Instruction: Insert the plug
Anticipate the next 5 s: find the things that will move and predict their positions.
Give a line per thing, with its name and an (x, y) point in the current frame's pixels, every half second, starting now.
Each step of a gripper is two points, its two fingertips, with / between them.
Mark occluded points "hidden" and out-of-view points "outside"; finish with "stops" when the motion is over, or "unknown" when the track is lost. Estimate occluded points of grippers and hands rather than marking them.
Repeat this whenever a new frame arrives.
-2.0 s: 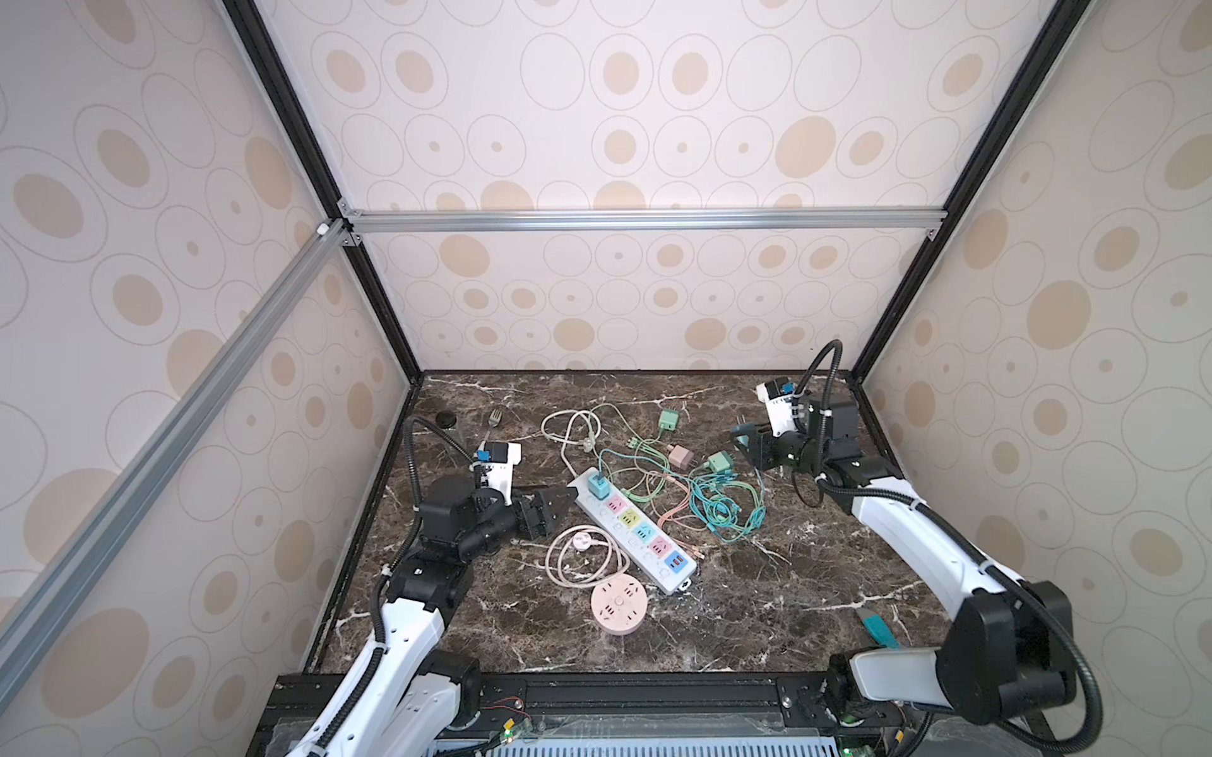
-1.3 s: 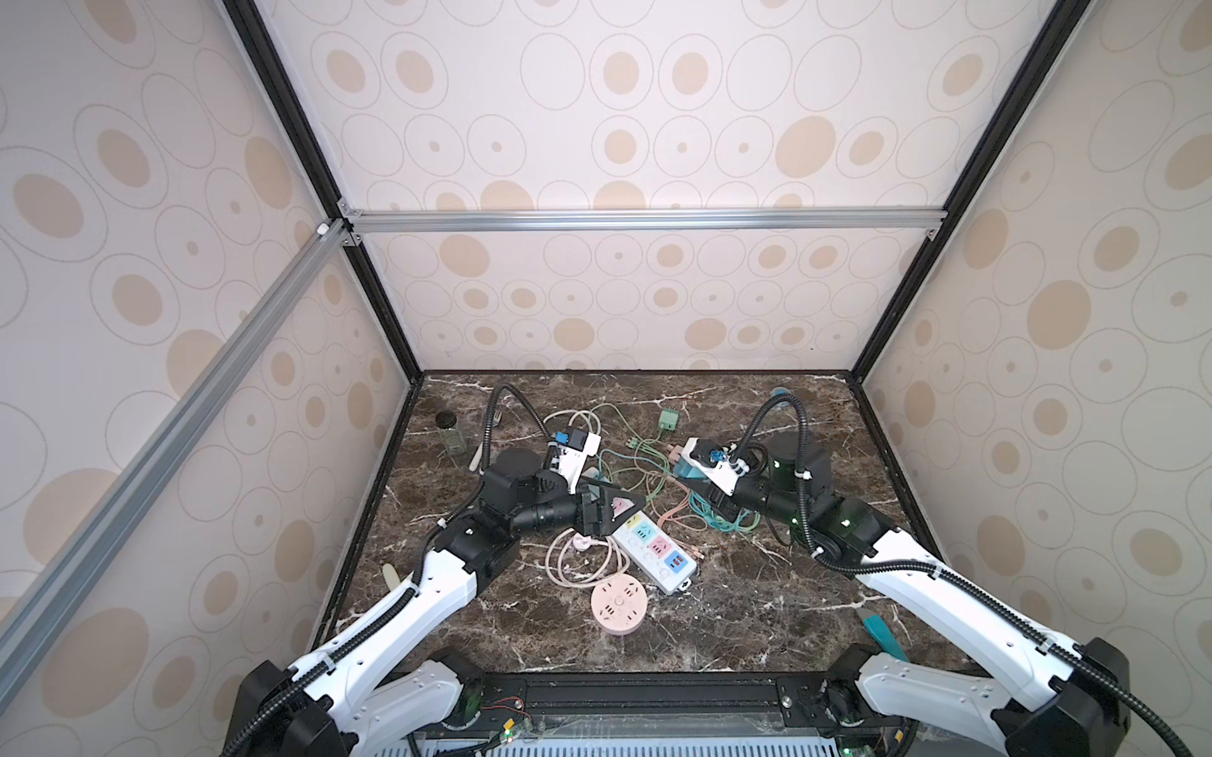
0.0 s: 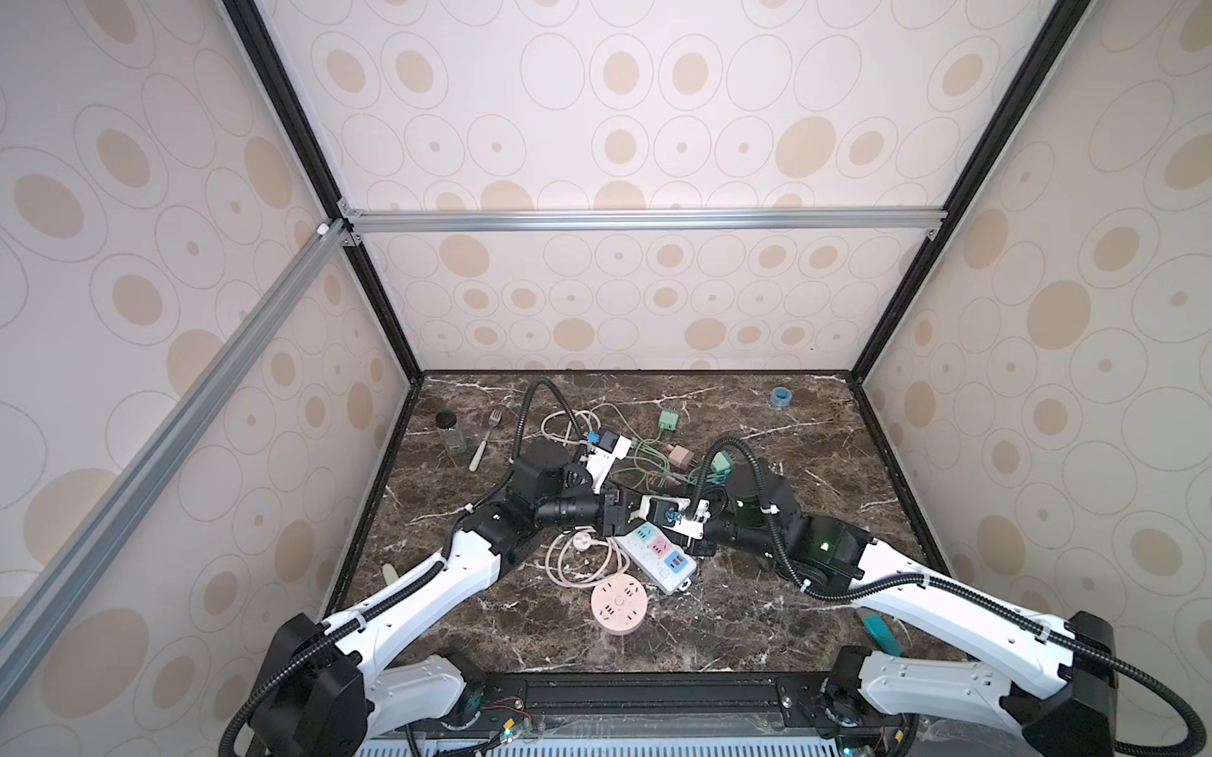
teal charger plug: (636, 505) (650, 502) (663, 498) (667, 471) (648, 407) (623, 352) (623, 349) (643, 387) (659, 451) (659, 468) (658, 472)
left gripper: (640, 511)/(640, 494) (650, 505)/(648, 491) (659, 500)/(655, 488) (663, 475)/(657, 464) (644, 414)/(634, 405) (619, 360)/(610, 352) (619, 356)/(611, 348) (639, 393)/(631, 384) (656, 457)/(647, 446) (656, 474)/(647, 463) (654, 480)/(644, 467)
right gripper: (633, 513)/(636, 500) (655, 521)/(665, 492) (678, 530)/(693, 484) (667, 553)/(680, 519) (670, 553)/(689, 520) (670, 558)/(689, 524) (672, 556)/(689, 522) (667, 546)/(684, 513) (666, 523)/(683, 496) (668, 497)/(679, 477) (665, 486)/(676, 472)

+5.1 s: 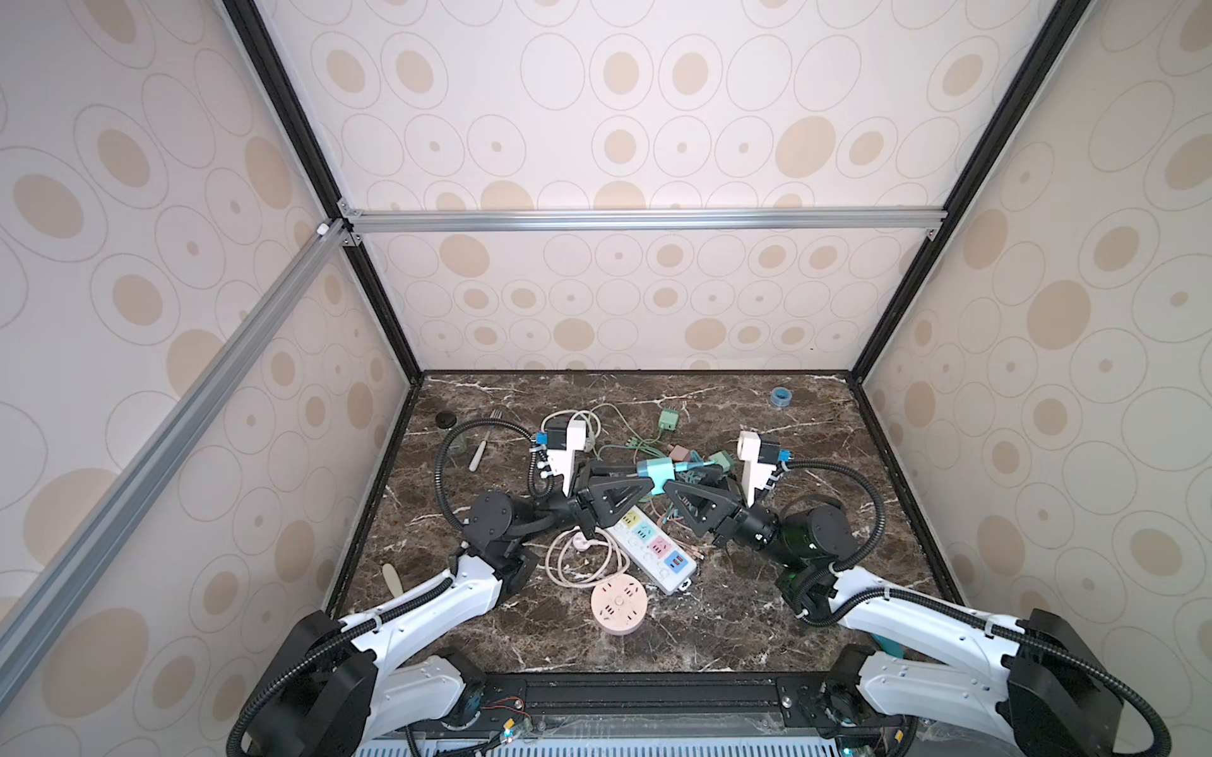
teal charger plug: (657, 473) (656, 473) (658, 473) (660, 469) (668, 458) (675, 447) (668, 451) (639, 475) (625, 486) (624, 491) (629, 503)
left gripper: (653, 481)/(644, 467) (654, 481)/(644, 467) (655, 481)/(646, 467) (650, 483)/(642, 468) (625, 497)/(621, 478) (600, 510)/(600, 488) (581, 520)/(581, 495) (569, 523)/(566, 498) (570, 514)/(568, 492) (576, 504)/(576, 486) (577, 502)/(577, 486)
right gripper: (665, 484)/(676, 471) (659, 478)/(670, 467) (657, 474)/(669, 467) (657, 469)/(669, 463) (664, 460)/(673, 451) (672, 450)/(676, 439) (664, 455)/(667, 442) (633, 480)/(641, 468) (619, 491)/(628, 480) (618, 495)/(628, 484) (622, 505)/(633, 495)

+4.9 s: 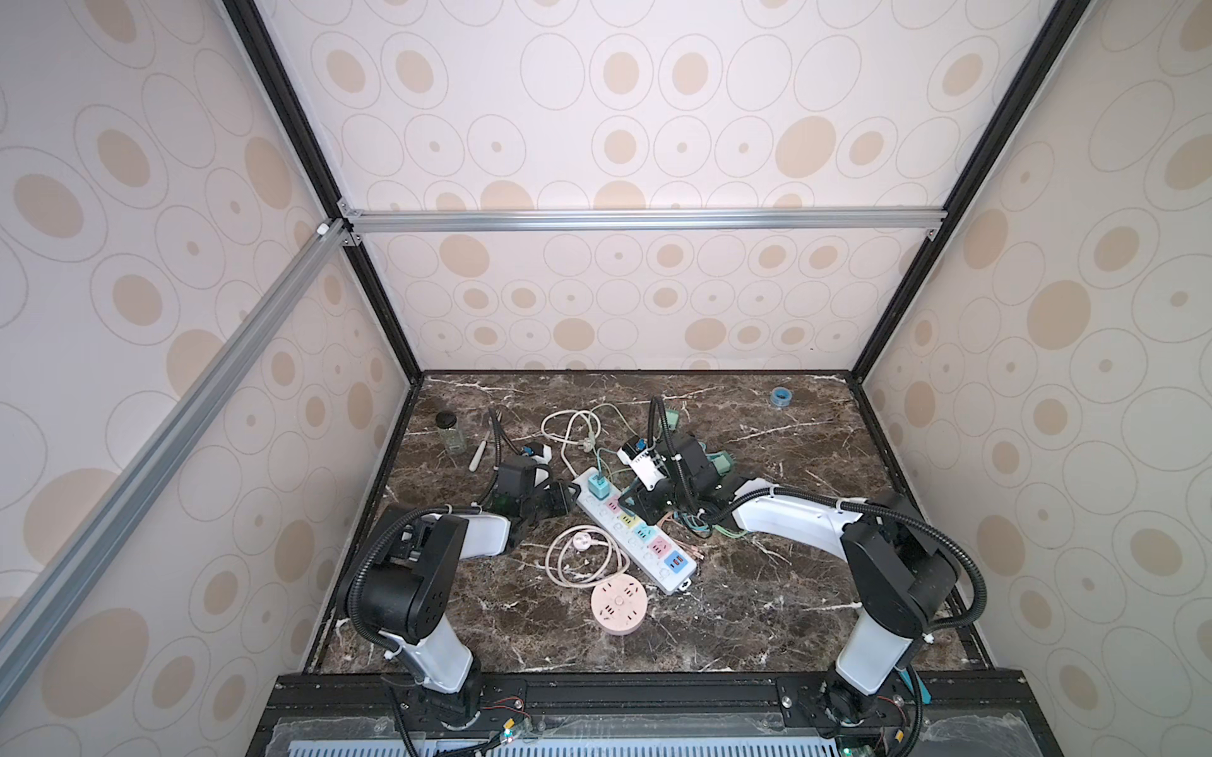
left gripper: (578, 502)/(578, 486) (576, 502)/(576, 486) (576, 502)/(576, 486) (576, 502)/(576, 486) (576, 502)/(576, 486) (575, 501)/(575, 486) (573, 500)/(573, 485) (570, 500)/(569, 483) (559, 505)/(555, 481) (548, 510)/(541, 482) (548, 515)/(540, 488)
right gripper: (621, 503)/(633, 494) (623, 509)/(634, 500) (621, 512)/(633, 503) (621, 514)/(633, 505) (620, 516)/(631, 507) (617, 516)/(629, 507) (615, 515)/(628, 506) (614, 515)/(628, 505) (617, 521)/(633, 507) (621, 527)/(639, 510) (674, 541)/(683, 519)

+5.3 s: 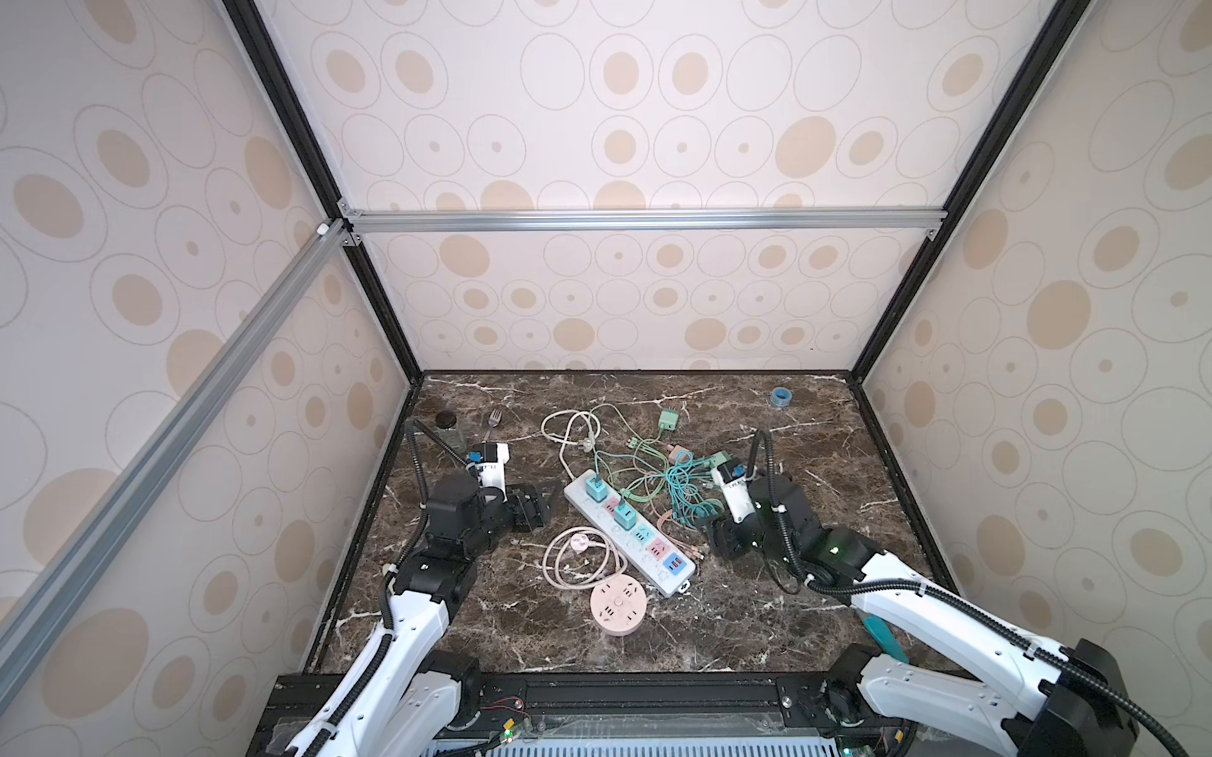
light green charger plug: (718, 462) (718, 462) (718, 462) hidden hidden hidden hidden hidden hidden (722, 426) (730, 418)
right gripper: (714, 551)/(716, 524) (735, 511)/(739, 484) (718, 486)/(723, 462) (711, 473)/(718, 452) (707, 466)/(714, 447) (699, 461)/(706, 442) (689, 457)/(697, 441) (684, 460)/(691, 445) (684, 463)/(691, 447) (704, 447)/(708, 430) (723, 428)/(730, 413)

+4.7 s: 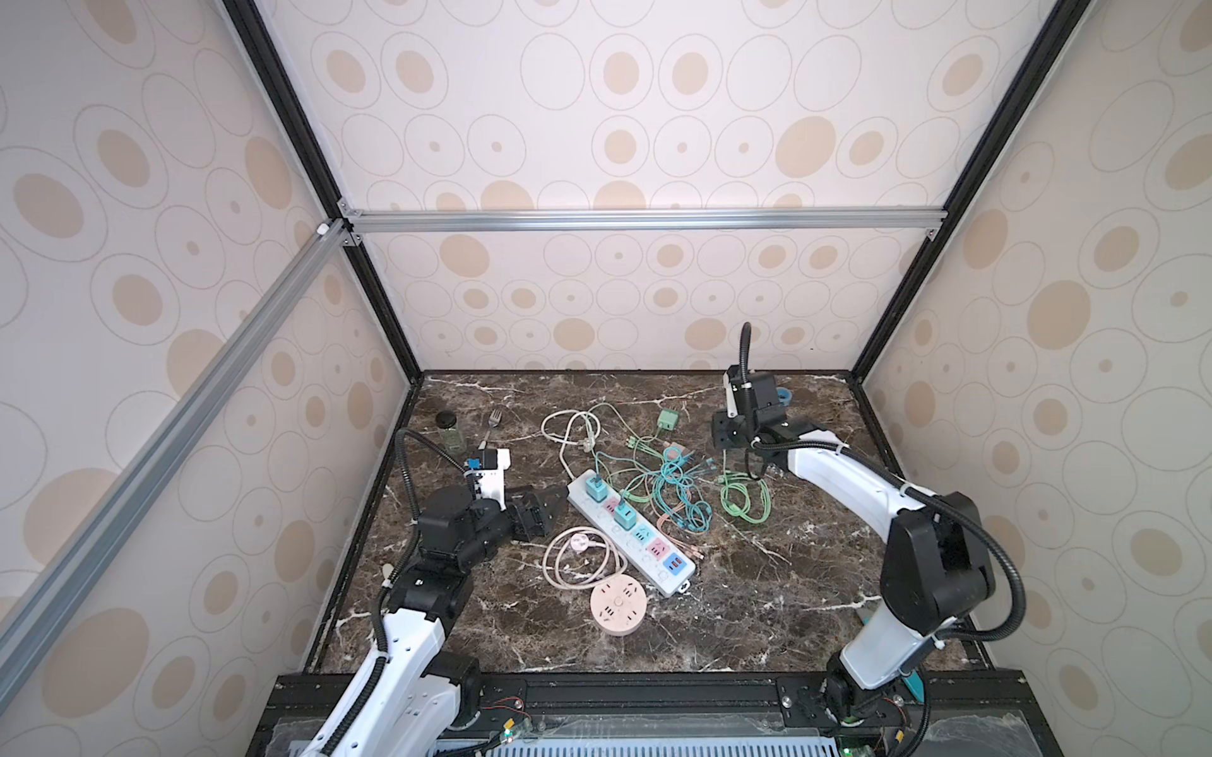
light green charger plug: (722, 426) (735, 412) (715, 441) (684, 484) (655, 513) hidden (646, 524) (645, 509) (645, 493) stops
left gripper: (551, 528)/(543, 500) (551, 521)/(543, 494) (584, 514)/(581, 493) (628, 517)/(619, 496) (646, 524)/(632, 503) (642, 530)/(634, 510) (643, 525)/(637, 511) (646, 507)/(637, 498) stops
right gripper: (718, 435)/(720, 418) (727, 423)/(737, 409) (706, 453)/(719, 439) (677, 496)/(688, 481) (650, 522)/(657, 508) (635, 529)/(640, 516) (641, 534)/(650, 514) (652, 560)/(666, 531) (648, 566)/(666, 542) (643, 542)/(662, 528) (644, 520)/(661, 513)

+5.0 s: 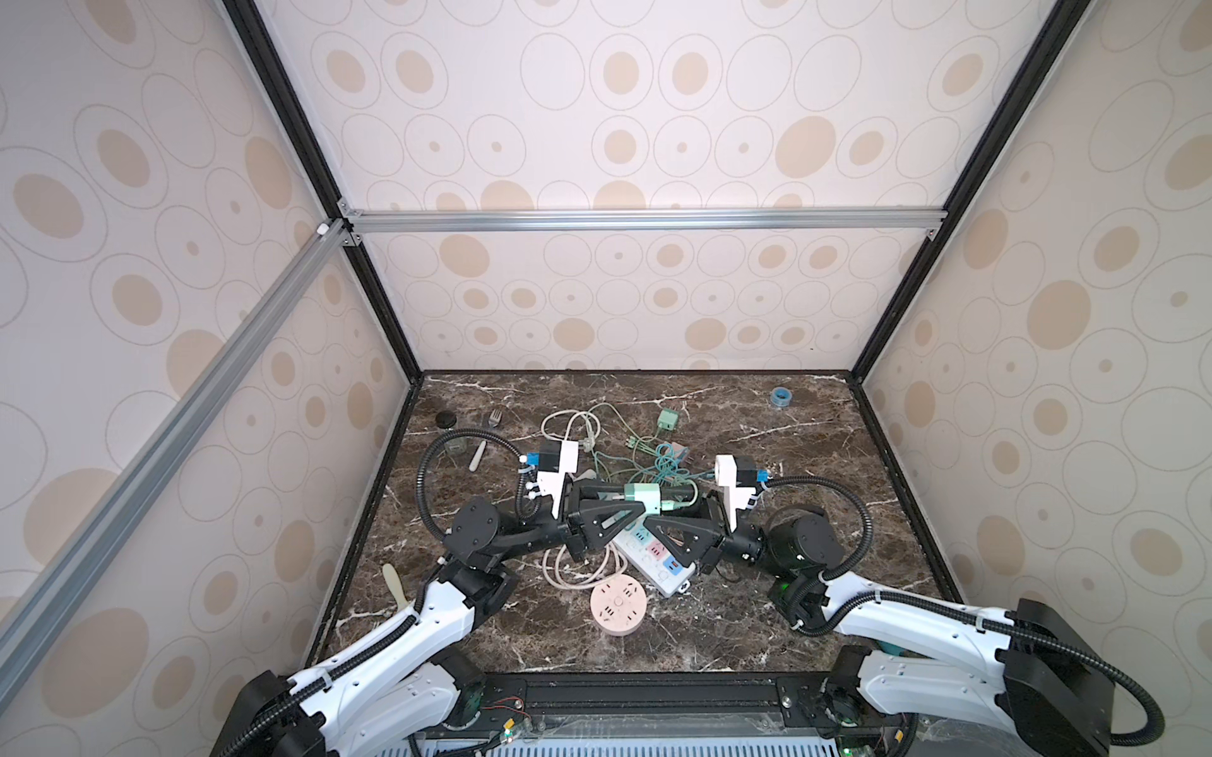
light green charger plug: (644, 498) (640, 498) (639, 499) (637, 498) (636, 494) (647, 489) (679, 484) (704, 510) (699, 536) (681, 546) (668, 543)
left gripper: (644, 505)/(633, 492) (640, 507)/(629, 494) (639, 509)/(627, 495) (638, 508)/(626, 494) (637, 505)/(624, 489) (636, 509)/(622, 482) (627, 507)/(611, 481) (582, 509)/(579, 485) (566, 519)/(564, 495) (571, 511)/(571, 491) (573, 505)/(573, 487)
right gripper: (644, 520)/(661, 513) (645, 512)/(660, 506) (640, 506)/(655, 499) (637, 499)/(652, 492) (636, 494)/(649, 487) (645, 486)/(659, 480) (668, 483)/(684, 473) (695, 514)/(708, 502) (693, 542)/(703, 529) (674, 549)/(685, 537) (660, 544)/(672, 534)

